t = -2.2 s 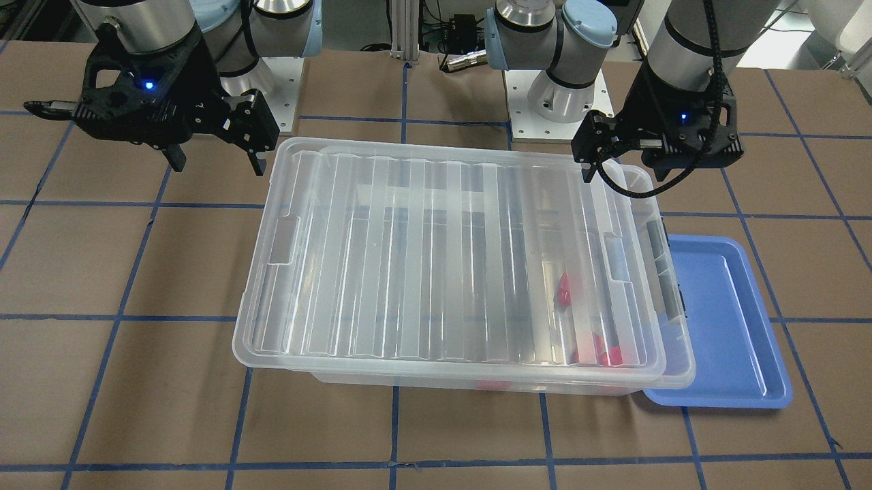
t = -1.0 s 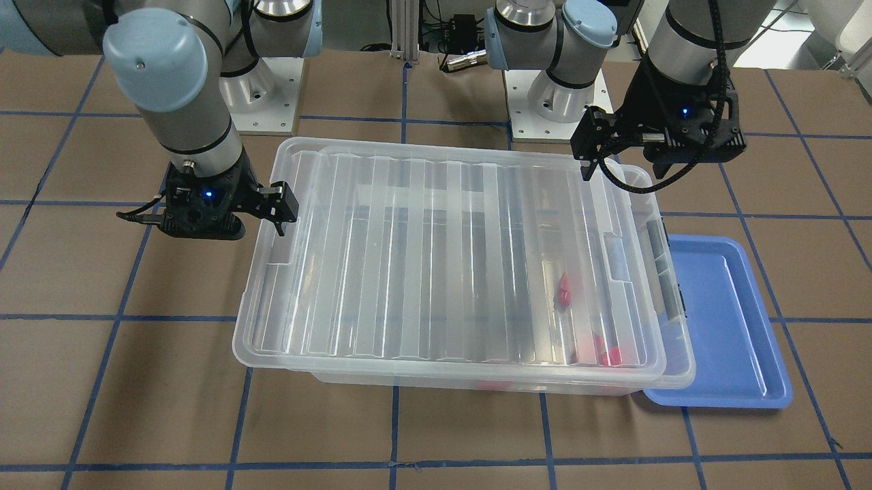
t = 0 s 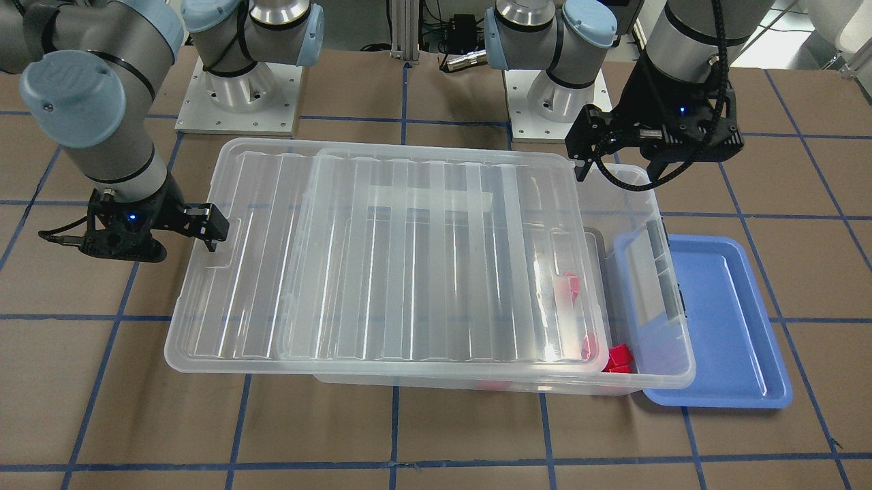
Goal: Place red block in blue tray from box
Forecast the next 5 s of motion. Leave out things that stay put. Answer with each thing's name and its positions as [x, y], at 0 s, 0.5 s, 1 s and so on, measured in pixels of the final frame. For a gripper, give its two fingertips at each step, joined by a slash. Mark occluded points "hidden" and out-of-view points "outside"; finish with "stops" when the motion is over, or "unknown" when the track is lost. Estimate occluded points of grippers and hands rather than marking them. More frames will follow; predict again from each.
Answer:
clear plastic lid: [391, 256] [373, 256] [354, 256] [336, 256] stops
robot's left gripper: [647, 178]/[581, 177] [648, 184]/[581, 183] [657, 198]/[590, 192] [668, 240]/[607, 224] [639, 265]/[585, 247] [628, 274]/[577, 252] [618, 278]/[574, 258] [608, 285]/[566, 265] [600, 288]/[560, 267] [591, 290]/[553, 269] [586, 290]/[549, 270]
robot's right gripper: [212, 245]/[152, 240] [182, 244]/[120, 238] [163, 242]/[99, 236] [152, 240]/[87, 235] [147, 239]/[80, 235] [148, 225]/[76, 223] [176, 171]/[100, 166] [202, 171]/[128, 164] stops

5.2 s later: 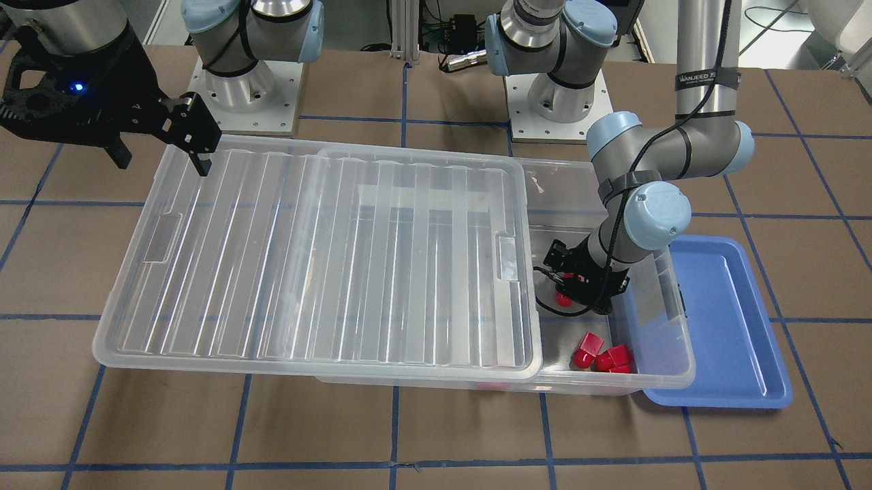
clear plastic lid: [331, 256] [331, 256] [331, 256] [331, 256] [331, 256] [331, 256] [331, 256] [331, 256] [331, 256] [352, 257] [373, 258]
red block: [567, 289] [571, 288] [575, 287] [638, 279] [715, 270] [790, 261] [769, 285] [749, 308] [729, 332] [718, 330] [708, 327]
robot's left gripper: [581, 291]/[550, 273] [567, 289]/[552, 281] [578, 287]/[561, 279] [613, 268]/[593, 260] [731, 245]/[708, 242] [786, 251]/[766, 251] [769, 289]/[750, 289] [747, 314]/[729, 313] [727, 323]/[710, 322] [714, 319]/[698, 318] [712, 320]/[695, 319]
robot's right gripper: [203, 170]/[130, 163] [203, 171]/[130, 163] [204, 171]/[131, 164] [200, 171]/[127, 164] [133, 170]/[57, 161] [52, 163]/outside [35, 176]/outside [79, 214]/[17, 210] [104, 222]/[43, 220] [137, 230]/[77, 227] [171, 237]/[112, 235]

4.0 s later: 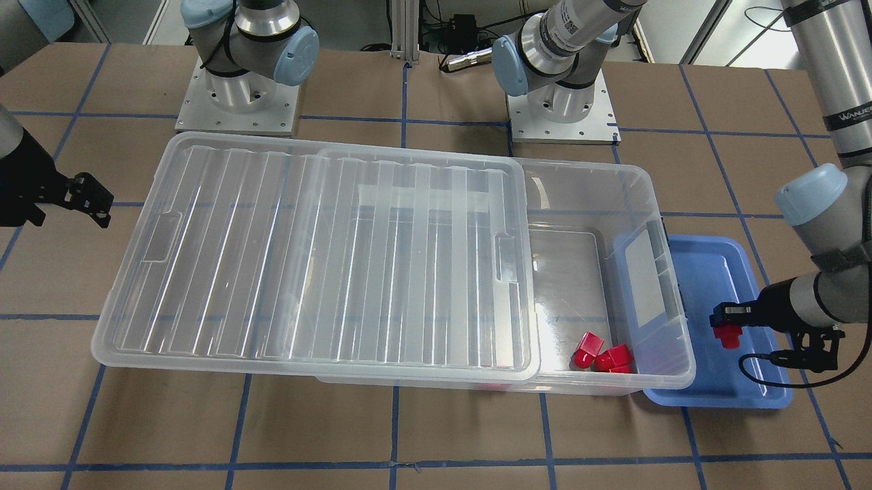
clear plastic lid: [331, 256] [352, 257] [373, 258] [405, 261] [436, 268] [446, 271] stops
red block: [729, 332] [718, 330] [708, 327] stops
robot's left gripper: [727, 323]/[710, 322] [714, 319]/[698, 318] [712, 320]/[695, 319] [732, 320]/[696, 318] [782, 312]/[732, 310] [818, 267]/[760, 266] [795, 225]/[727, 227] [698, 199]/[627, 204] [647, 178]/[577, 180] [648, 169]/[580, 171] [655, 165]/[589, 166]
robot's right gripper: [104, 222]/[43, 220] [137, 230]/[77, 227] [171, 237]/[112, 235] [205, 248]/[146, 245] [238, 266]/[179, 262] [246, 272]/[187, 269] [238, 272]/[175, 268] [210, 205]/[136, 200] [202, 176]/[125, 169] stops

